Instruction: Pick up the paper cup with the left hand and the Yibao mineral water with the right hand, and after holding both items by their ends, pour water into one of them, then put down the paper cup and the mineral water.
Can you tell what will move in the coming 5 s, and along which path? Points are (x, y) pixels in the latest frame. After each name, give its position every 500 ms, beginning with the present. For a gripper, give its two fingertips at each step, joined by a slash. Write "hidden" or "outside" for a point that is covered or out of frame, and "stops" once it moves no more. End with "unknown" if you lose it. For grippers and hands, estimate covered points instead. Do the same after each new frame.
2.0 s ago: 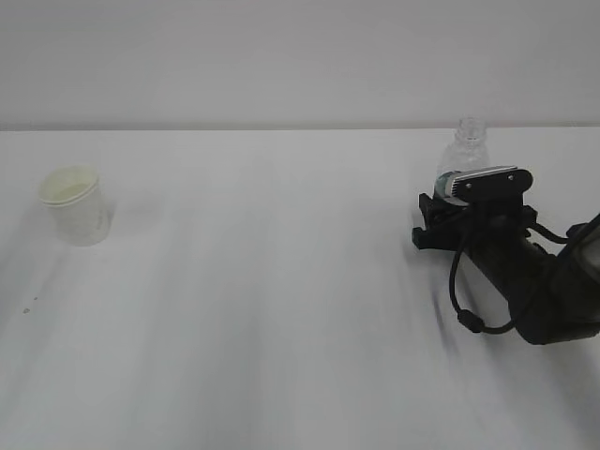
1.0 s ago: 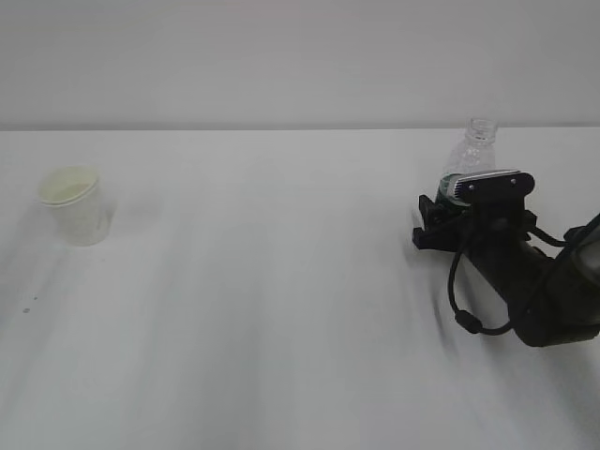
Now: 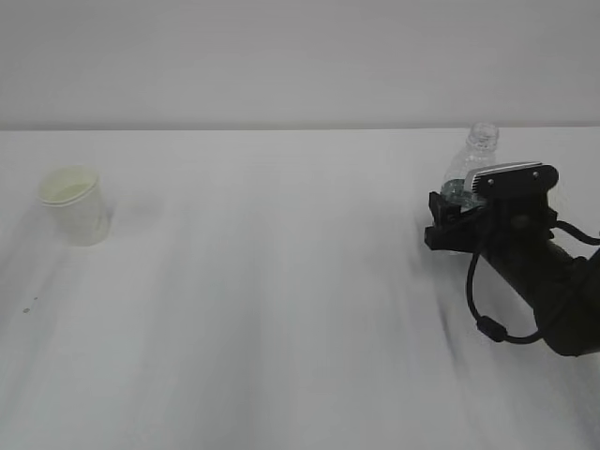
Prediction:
robot's right gripper: (434, 202)/(476, 194) (430, 205)/(472, 195) (430, 205)/(471, 195) (426, 208)/(475, 197) (432, 213)/(482, 202) (441, 226)/(492, 215) (452, 219)/(505, 208) (469, 216)/(524, 204) (487, 196)/(546, 184) (501, 178)/(561, 165) (529, 155)/(594, 140)

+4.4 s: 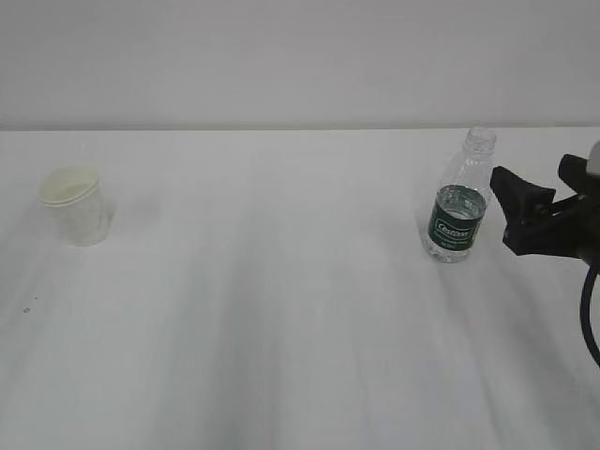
robot's right gripper: (499, 180)/(559, 167) (524, 159)/(589, 144) (550, 141)/outside (572, 134)/outside (587, 135)/outside outside outside outside outside outside outside

